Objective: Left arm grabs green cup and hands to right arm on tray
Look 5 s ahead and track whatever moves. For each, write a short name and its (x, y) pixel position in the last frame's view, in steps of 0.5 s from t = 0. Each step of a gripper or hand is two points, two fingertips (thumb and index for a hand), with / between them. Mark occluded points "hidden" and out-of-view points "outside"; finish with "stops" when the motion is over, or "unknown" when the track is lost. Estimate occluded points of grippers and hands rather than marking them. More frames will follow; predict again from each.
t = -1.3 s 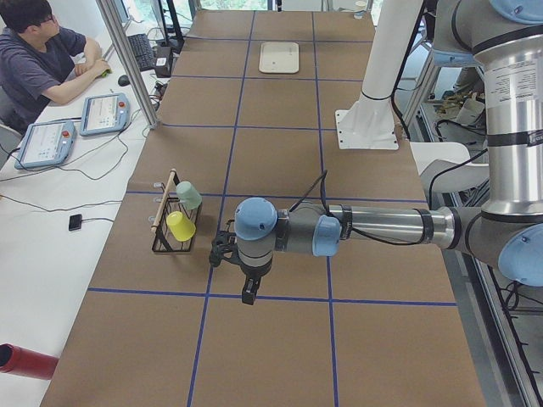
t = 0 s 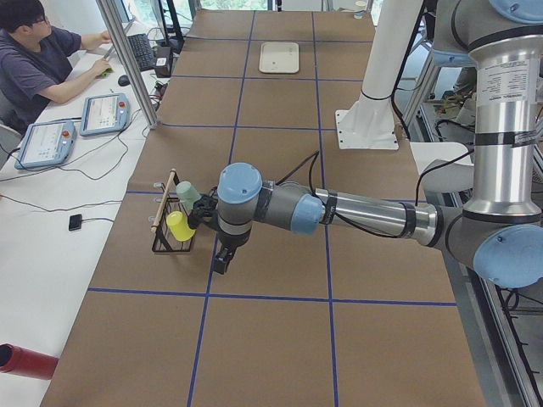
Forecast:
hand on the left: (110, 39)/(117, 34) (119, 40)/(127, 36) (128, 41)/(136, 38) (136, 42)/(145, 40) stops
robot's left gripper: (223, 270)/(238, 243) (193, 251)/(210, 226) (184, 229)/(199, 205) (186, 192)/(196, 170) (183, 187)/(191, 168) (184, 193)/(192, 174) (184, 194)/(192, 176) (185, 197)/(193, 180) (185, 200)/(194, 183) (186, 199)/(193, 186) (185, 194)/(191, 182)

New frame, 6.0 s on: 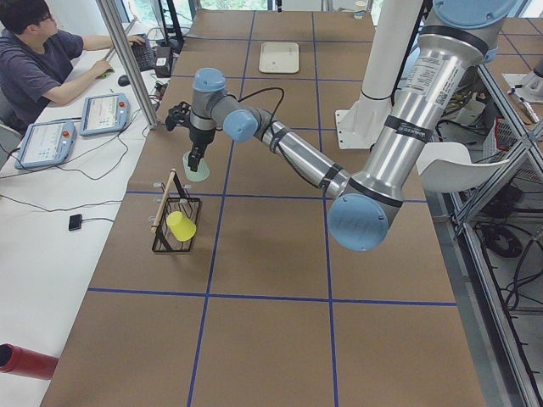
pale green cup: (196, 166) (198, 155) (201, 143) (205, 130) (208, 117) hidden hidden hidden hidden hidden hidden
hand on the left: (136, 42)/(145, 41) (136, 42)/(145, 41) (136, 42)/(145, 41) (136, 42)/(145, 41) (136, 42)/(144, 41) (109, 49)/(116, 46) (88, 58)/(93, 57) (74, 69)/(75, 73) (59, 79)/(57, 88) stops
robot's left gripper: (194, 171)/(200, 158) (197, 159)/(202, 146) (198, 155)/(201, 141) (201, 143)/(202, 127) (213, 123)/(211, 106) (236, 102)/(233, 84) (255, 89)/(253, 72) (268, 83)/(265, 66) (276, 76)/(273, 59) (282, 65)/(278, 49) (281, 62)/(277, 45)
robot's right gripper: (280, 11)/(277, 4) (277, 10)/(275, 3) (269, 11)/(268, 5) (261, 16)/(262, 12) (256, 17)/(259, 17) (256, 16)/(258, 20) (261, 12)/(262, 19) (266, 7)/(265, 18) (275, 9)/(272, 25) (281, 15)/(279, 34) (282, 15)/(282, 37)

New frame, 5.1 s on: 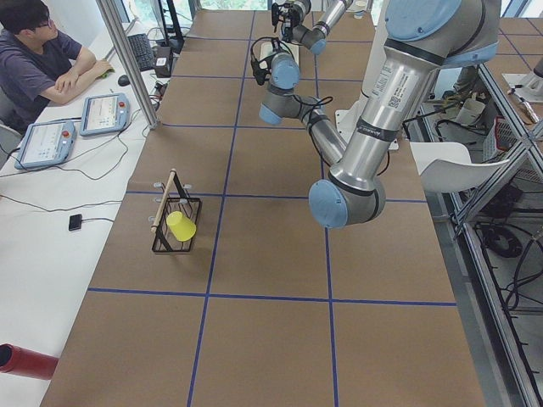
robot's right gripper: (283, 16)/(283, 38) (282, 23)/(283, 46) (279, 27)/(281, 51) (278, 27)/(280, 50) (277, 27)/(278, 50) (274, 26)/(275, 49) (274, 26)/(275, 49) (273, 27)/(275, 48) (273, 31)/(274, 48) (273, 42)/(273, 44) (273, 42)/(273, 43)

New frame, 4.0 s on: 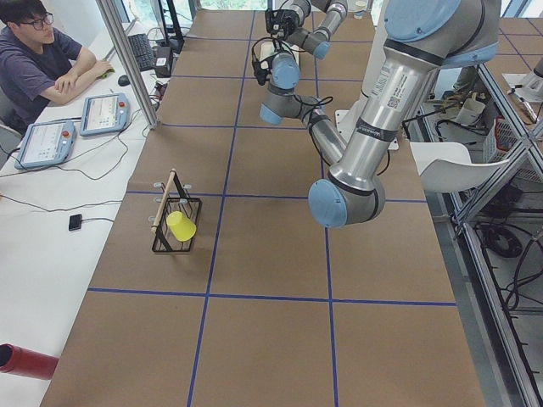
pale green cup: hidden hidden hidden (264, 56) (255, 60) (257, 56) (267, 47) (275, 42) (279, 43) stops
robot's left gripper: (282, 63)/(278, 46) (283, 66)/(277, 43) (283, 69)/(277, 45) (281, 79)/(276, 55) (267, 100)/(263, 76) (247, 130)/(247, 108) (230, 180)/(236, 159) (216, 224)/(229, 204) (225, 279)/(236, 252) (229, 297)/(239, 268) (230, 297)/(240, 268)
robot's right gripper: (273, 32)/(274, 48) (273, 42)/(273, 43) (273, 42)/(273, 43) (258, 53)/(259, 54) (247, 57)/(247, 57) (253, 55)/(254, 54) (267, 45)/(267, 45) (275, 43)/(275, 43) (280, 41)/(280, 41) (280, 44)/(280, 44) (279, 47)/(279, 43)

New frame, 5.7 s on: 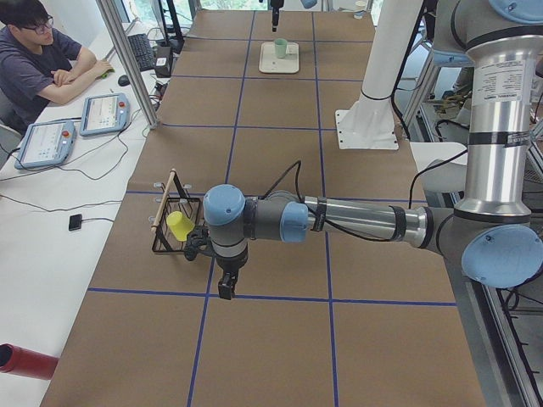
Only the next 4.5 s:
robot's left gripper: (232, 295)/(241, 266) (249, 295)/(256, 265) (249, 292)/(255, 261) (251, 301)/(257, 269) stops
robot's right gripper: (274, 31)/(274, 23) (271, 7)/outside outside outside stops

